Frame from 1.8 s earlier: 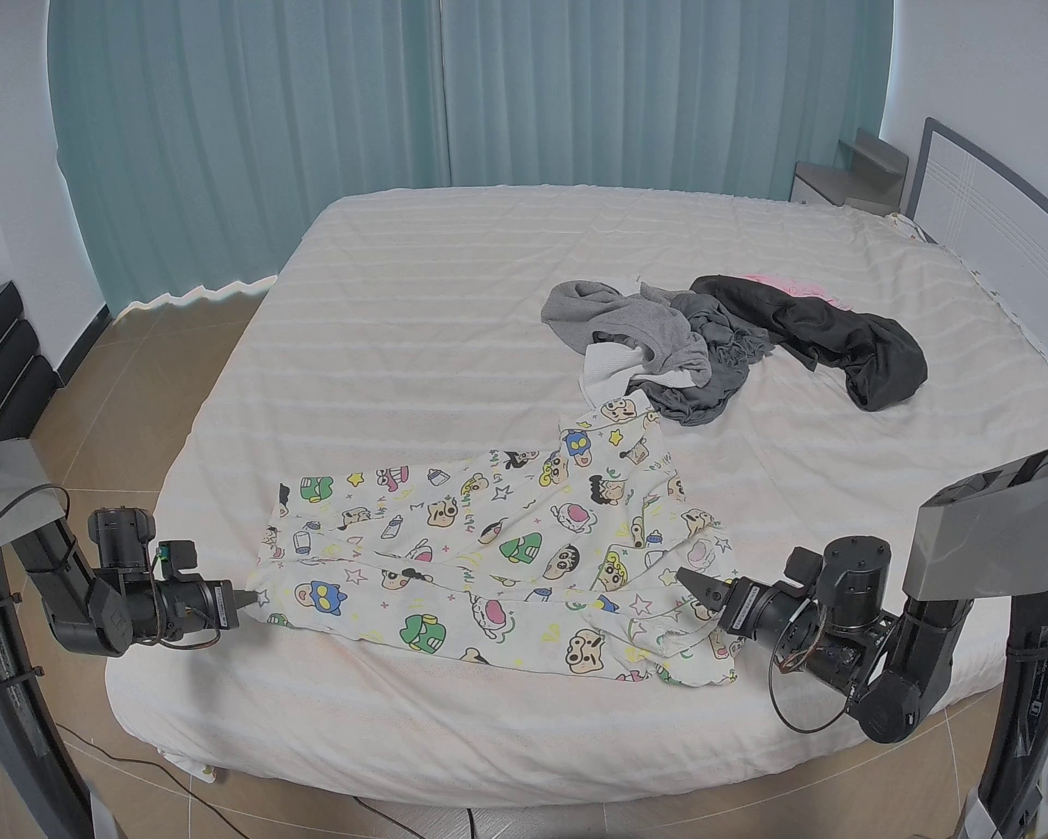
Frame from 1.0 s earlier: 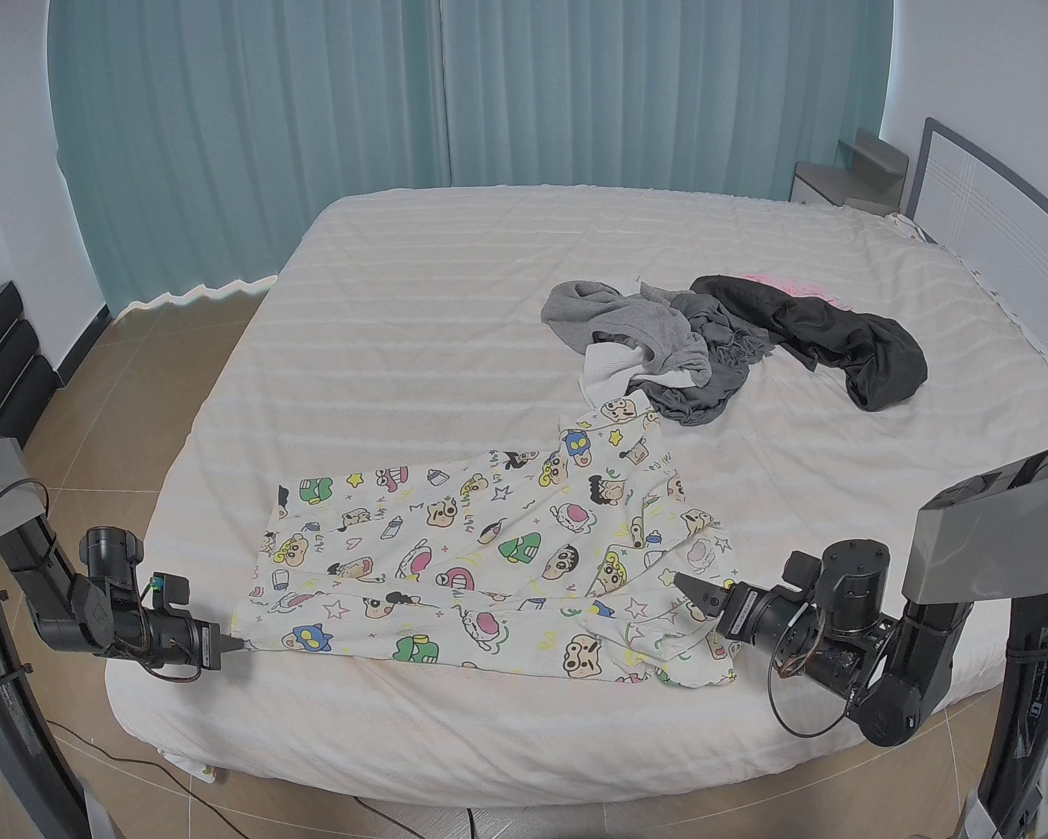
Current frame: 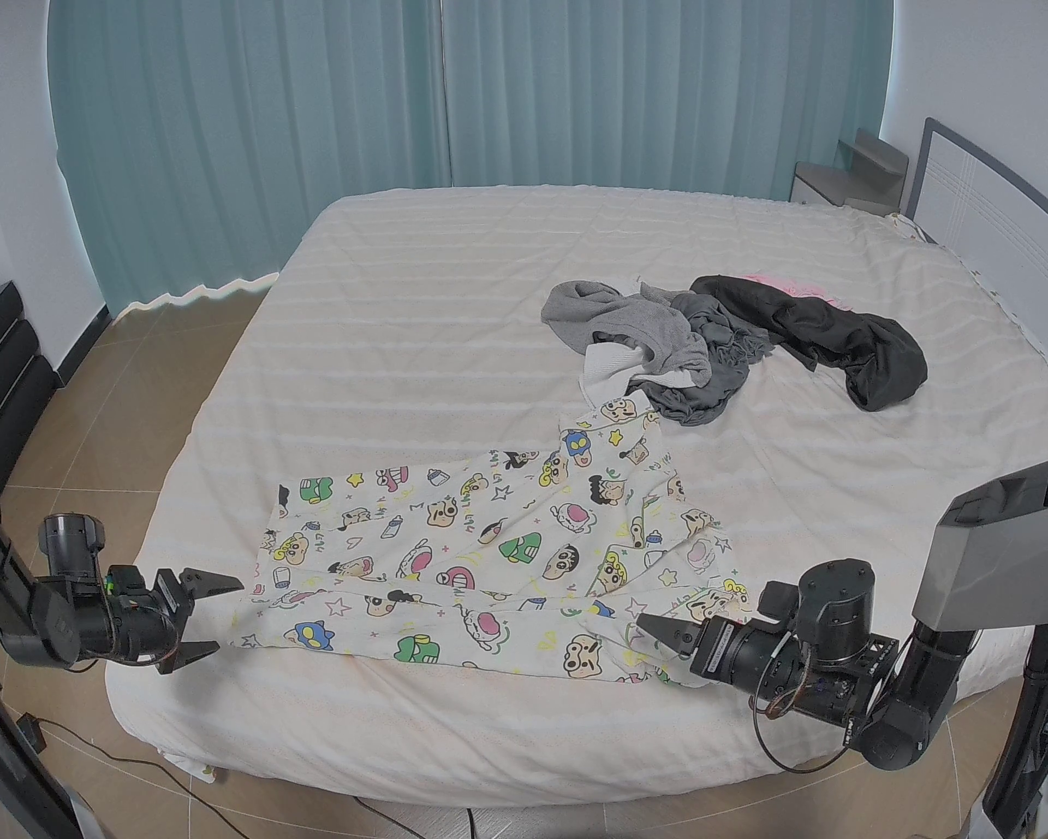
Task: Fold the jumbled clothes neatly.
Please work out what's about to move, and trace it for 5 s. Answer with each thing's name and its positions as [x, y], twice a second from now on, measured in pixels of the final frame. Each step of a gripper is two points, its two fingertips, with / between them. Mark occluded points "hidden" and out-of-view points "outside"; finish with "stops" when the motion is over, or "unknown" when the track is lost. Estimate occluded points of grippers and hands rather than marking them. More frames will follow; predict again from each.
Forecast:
robot's left gripper: [217, 644]/[240, 587] [214, 640]/[225, 575] [212, 643]/[222, 578] [213, 644]/[224, 579] [217, 650]/[228, 585] [225, 641]/[238, 581] [216, 572]/[241, 526] [248, 600]/[295, 573] [271, 593]/[291, 581] [262, 574]/[263, 573] [249, 545]/[251, 544]
robot's right gripper: [643, 618]/[700, 637] [635, 624]/[689, 652] [644, 604]/[690, 646] [663, 615]/[665, 617] [670, 569]/[672, 571] [672, 512]/[675, 515] [686, 528]/[688, 531] [674, 606]/[676, 607] [664, 635]/[667, 637] [664, 623]/[667, 624] [681, 560]/[683, 561]

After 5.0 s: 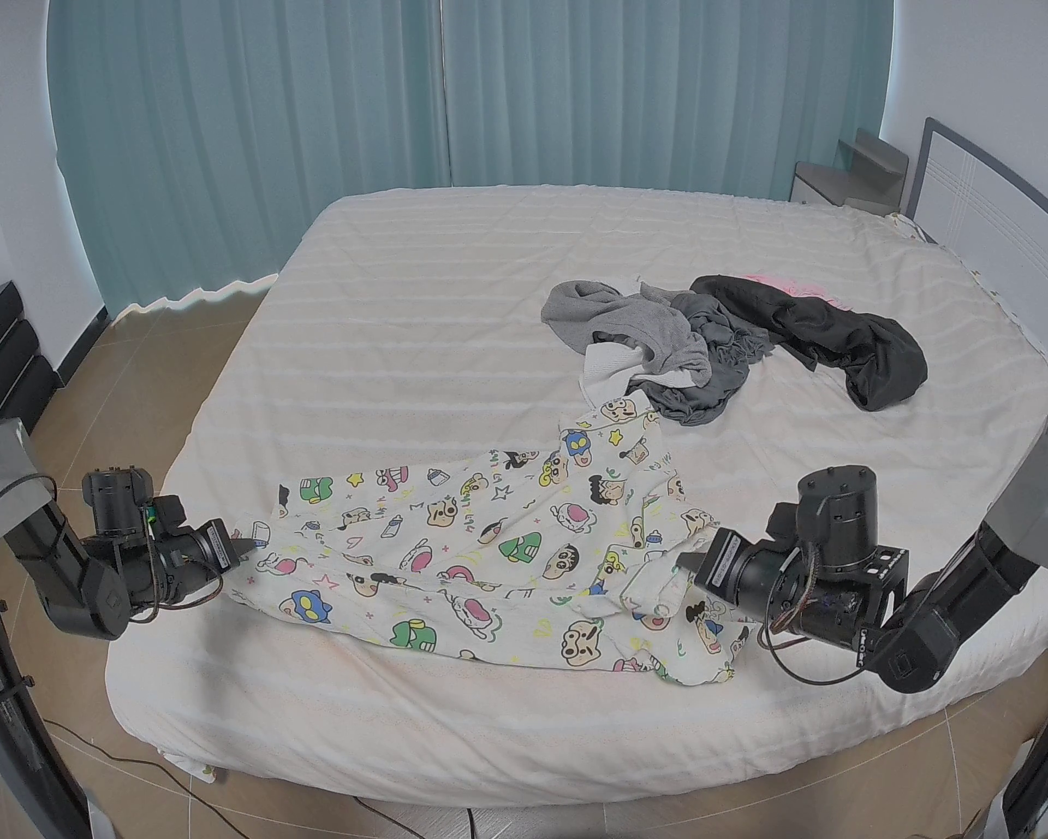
robot's left gripper: [249, 545]/[251, 544] [235, 538]/[237, 536] [243, 559]/[244, 558] [240, 601]/[277, 572] [219, 569]/[254, 538] [223, 608]/[259, 568] [231, 593]/[268, 557] [243, 623]/[282, 590] [221, 596]/[261, 564] [227, 605]/[268, 575] [236, 616]/[278, 587]
robot's right gripper: [681, 560]/[683, 561] [704, 506]/[706, 508] [706, 507]/[709, 509] [704, 525]/[706, 527] [704, 531]/[707, 533] [703, 538]/[706, 539] [700, 543]/[703, 545] stops

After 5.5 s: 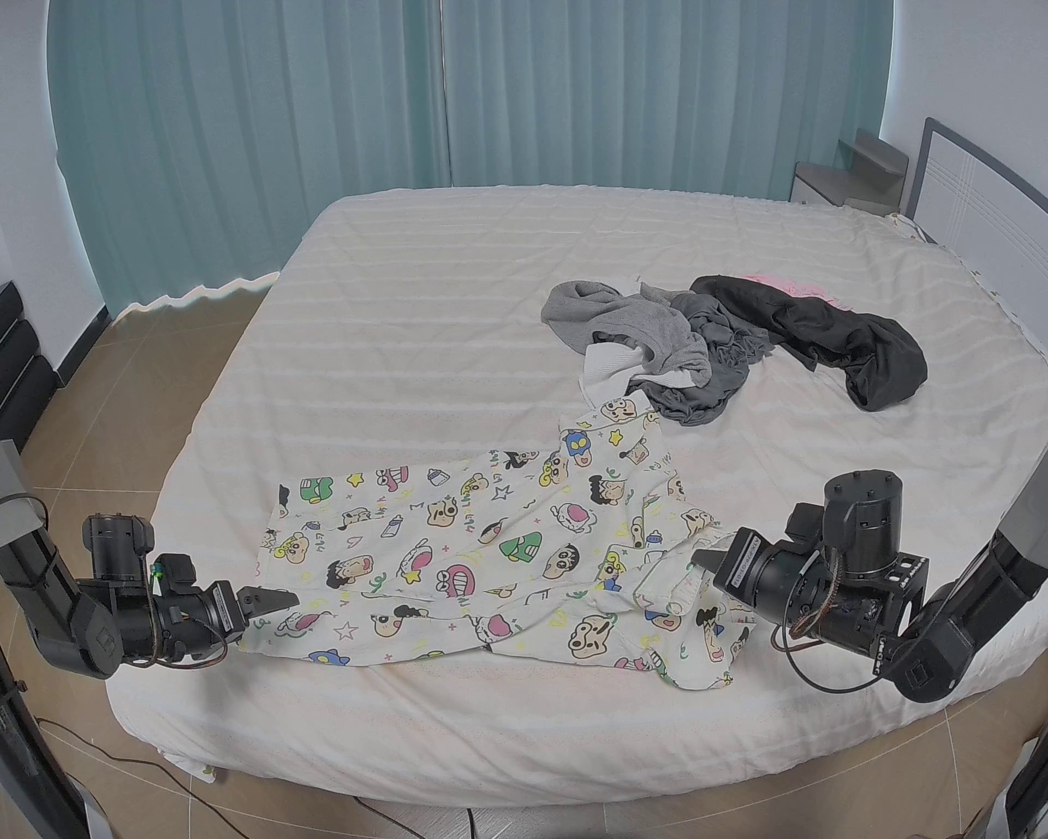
white cartoon-print shirt: [511, 556] [511, 556] [511, 556] [512, 556] [511, 549] [508, 541] [506, 533] [506, 537] [505, 550] [504, 554] [507, 537]
robot's left gripper: [252, 628]/[294, 600] [259, 620]/[301, 592] [259, 610]/[300, 581] [278, 606]/[297, 593] [277, 590]/[279, 588] [254, 537]/[256, 535] [241, 547]/[243, 545] [223, 553]/[225, 552] [234, 582]/[236, 581] [223, 592]/[224, 591] [220, 558]/[221, 557]
robot's right gripper: [696, 556]/[698, 558] [696, 556]/[698, 558] [696, 555]/[698, 557] [695, 559]/[697, 560] [704, 534]/[707, 536] [717, 510]/[720, 511] [731, 494]/[733, 496] [739, 496]/[741, 498] [734, 572]/[737, 573] [728, 581]/[730, 582] [751, 517]/[753, 519]

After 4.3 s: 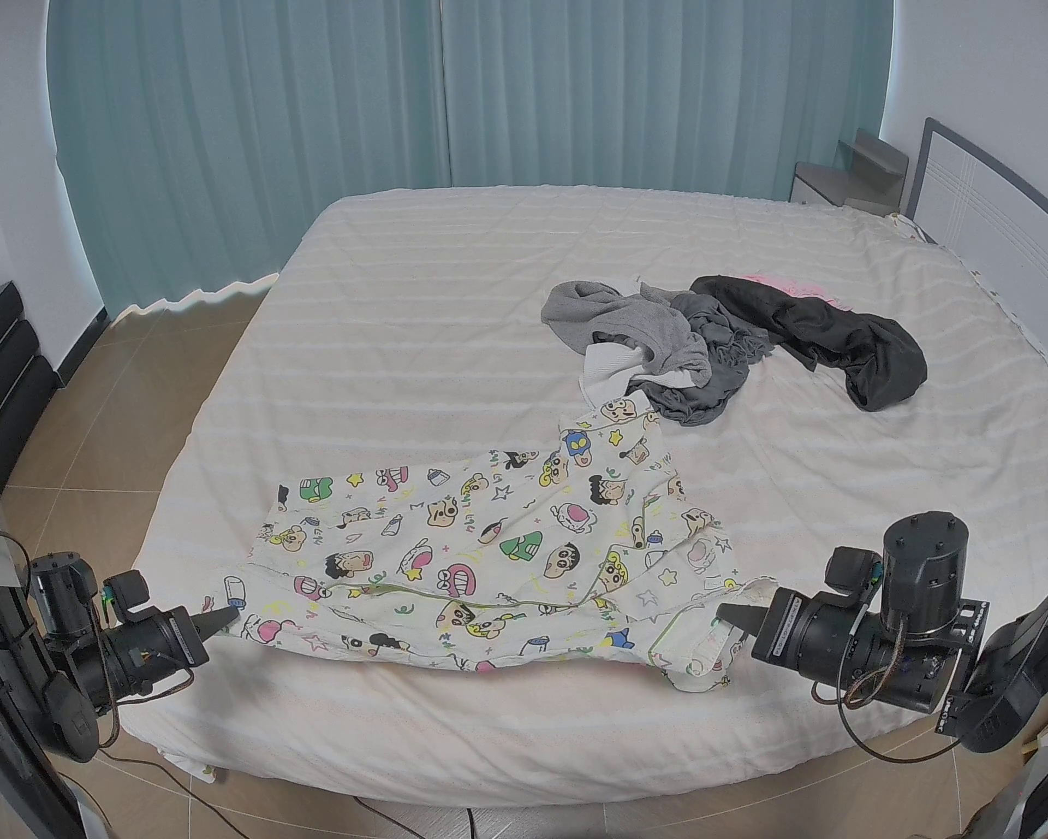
white cartoon-print shirt: [503, 560] [506, 544] [509, 538] [511, 548] stops
robot's left gripper: [231, 609]/[233, 609] [220, 568]/[222, 567] [225, 575]/[226, 574] [234, 579]/[236, 578] [278, 564]/[280, 563] [275, 551]/[277, 549] [273, 543]/[275, 541] [271, 547]/[277, 540] [235, 563]/[262, 515] [213, 564]/[237, 514] [216, 572]/[240, 522]
robot's right gripper: [722, 609]/[724, 610] [747, 523]/[750, 525] [750, 548]/[752, 550] [712, 592]/[715, 593] [684, 564]/[687, 565] [675, 544]/[678, 545] [681, 536]/[683, 537] [686, 527]/[689, 528] [654, 519]/[704, 553] [698, 509]/[738, 551] [690, 540]/[729, 570]

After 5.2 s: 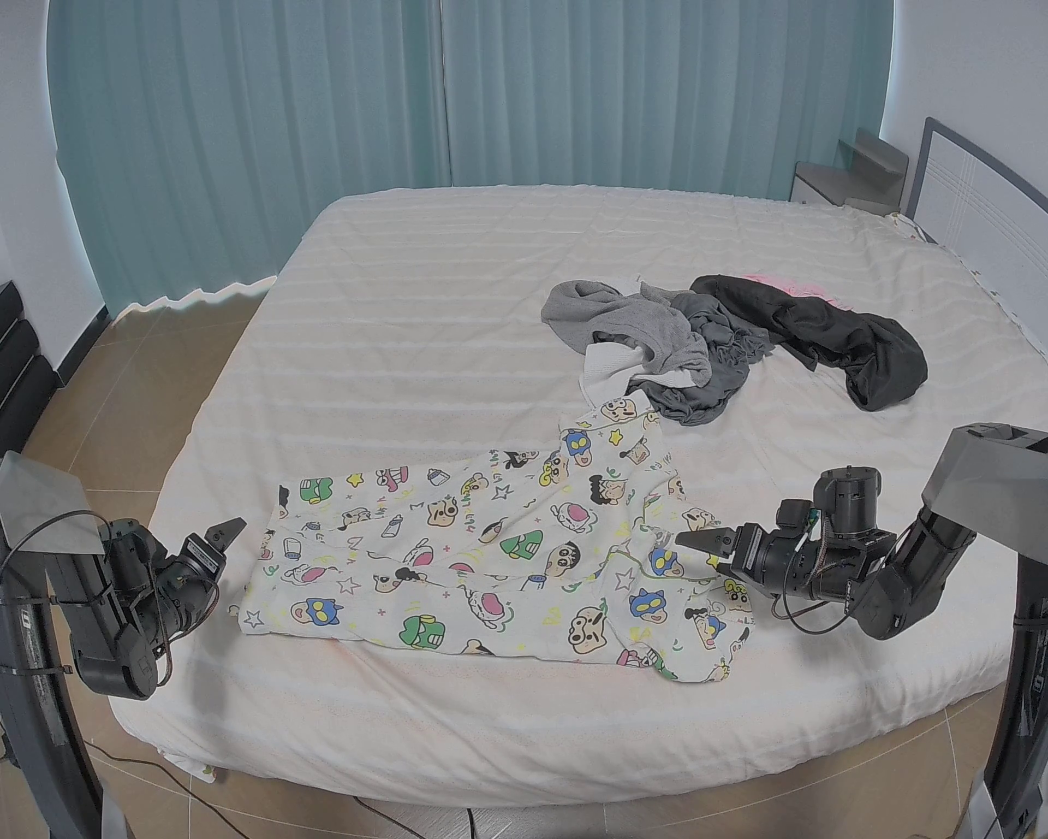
robot's left gripper: [217, 573]/[241, 523] [218, 576]/[242, 526] [224, 579]/[249, 530] [226, 581]/[251, 532] [226, 580]/[250, 531] [226, 582]/[251, 533] [227, 583]/[251, 534] [229, 586]/[254, 538] [283, 595]/[325, 565] [232, 575]/[297, 576] [208, 558]/[274, 551]
robot's right gripper: [680, 539]/[719, 567] [686, 543]/[724, 571] [686, 560]/[698, 568] [692, 535]/[694, 536] [684, 526]/[686, 526] [675, 561]/[677, 561] [687, 499]/[689, 499] [683, 496]/[685, 497] [685, 498]/[688, 499] stops

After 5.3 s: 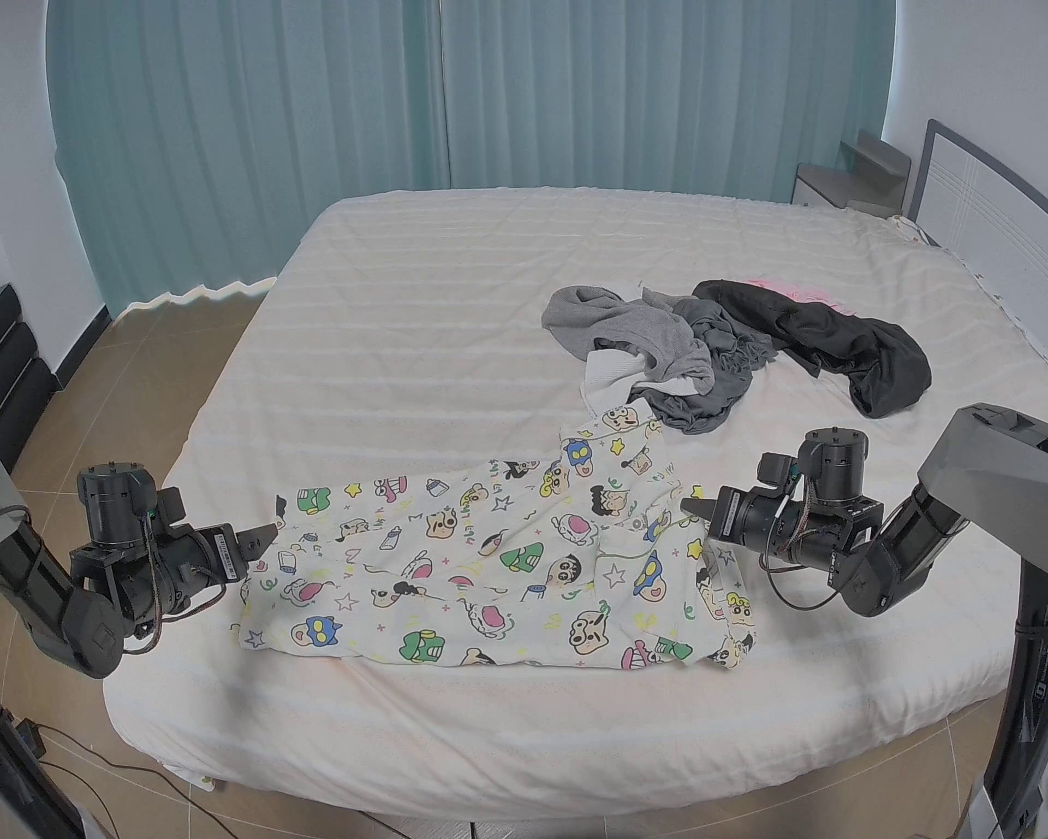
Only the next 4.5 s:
white cartoon-print shirt: [509, 564] [508, 600] [508, 606] [512, 611] [517, 616] stops
robot's left gripper: [205, 541]/[271, 529] [234, 612]/[305, 628] [256, 639]/[329, 658] [271, 666]/[342, 677] [274, 680]/[344, 688] [275, 685]/[345, 693] [278, 688]/[349, 697] [281, 688]/[352, 694] stops
robot's right gripper: [684, 503]/[686, 504] [688, 510]/[690, 511] [686, 538]/[688, 539] [677, 568]/[680, 567] [677, 627]/[679, 625] [655, 687]/[657, 684] [672, 760]/[673, 757] [655, 802]/[693, 745] [676, 772]/[721, 709] [655, 722]/[704, 678]

